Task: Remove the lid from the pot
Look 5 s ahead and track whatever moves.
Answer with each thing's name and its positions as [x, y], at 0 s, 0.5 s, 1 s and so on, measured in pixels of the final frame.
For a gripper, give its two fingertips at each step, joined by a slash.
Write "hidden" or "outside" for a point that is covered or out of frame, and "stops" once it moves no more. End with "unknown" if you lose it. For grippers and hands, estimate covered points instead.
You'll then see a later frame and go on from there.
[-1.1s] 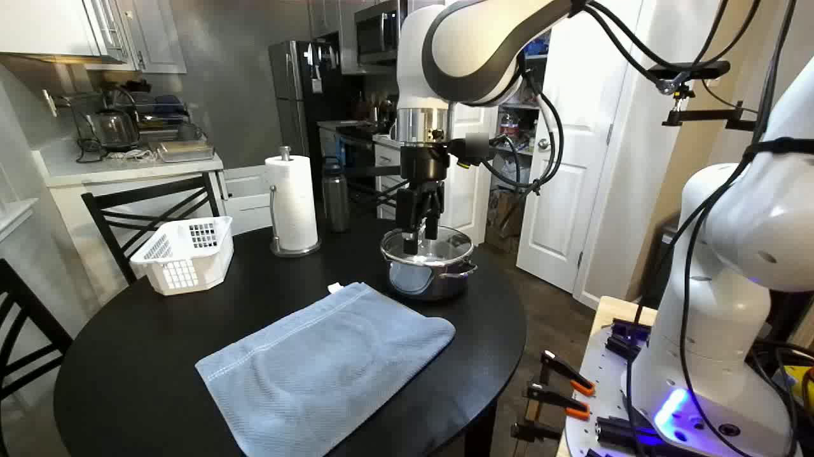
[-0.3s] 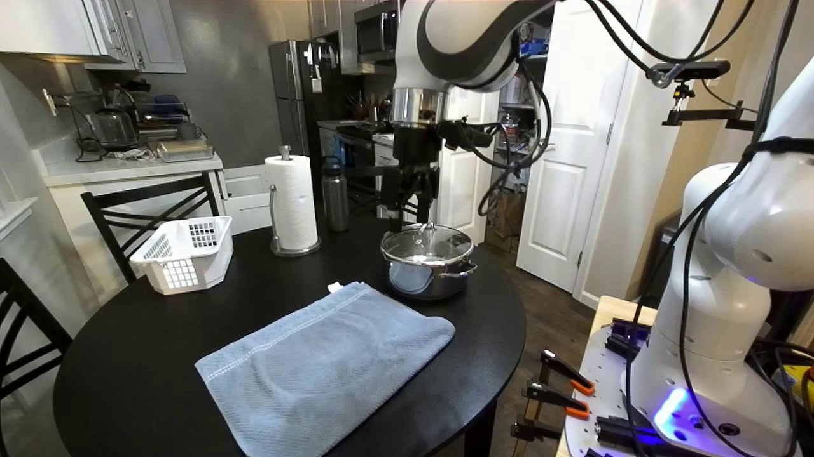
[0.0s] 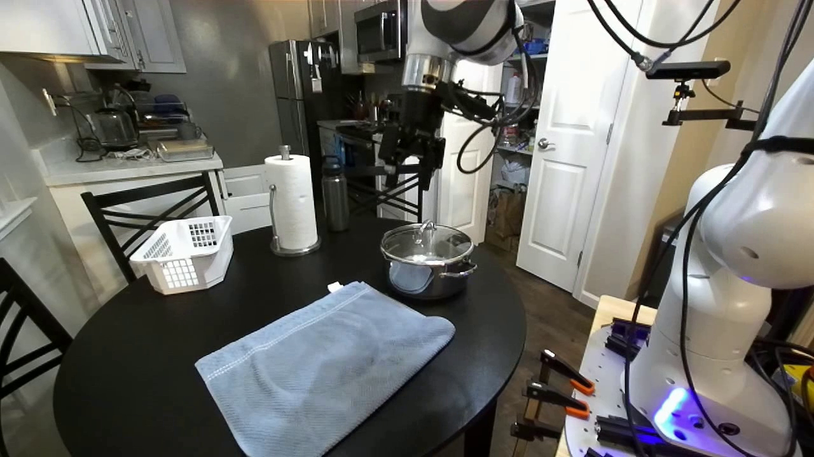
gripper: [423, 190]/[393, 188] [435, 193]/[401, 186] [447, 211]/[412, 200] [449, 214]/[415, 203] [442, 209]/[409, 196] [431, 201]/[403, 187] [438, 213]/[414, 202] [445, 212]/[420, 204] [442, 223]/[415, 217] [445, 228]/[416, 224] [441, 230]/[419, 227]

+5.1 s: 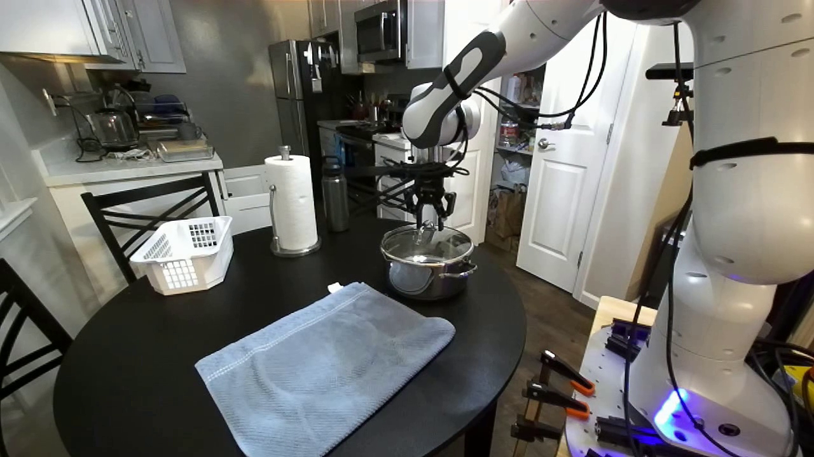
glass pot lid: [426, 244] [428, 244] [426, 242] [419, 229] [391, 221] [343, 255] [330, 285] [335, 307] [341, 319] stops
gripper: [441, 230]/[421, 227] [433, 230]/[427, 229] [432, 230]/[426, 229] [428, 211]/[422, 209] [403, 203]/[397, 202] [344, 232]/[337, 231] [334, 270]/[327, 270] [339, 288]/[332, 288] [348, 299]/[341, 301] [355, 293]/[335, 298] [358, 272]/[321, 277]

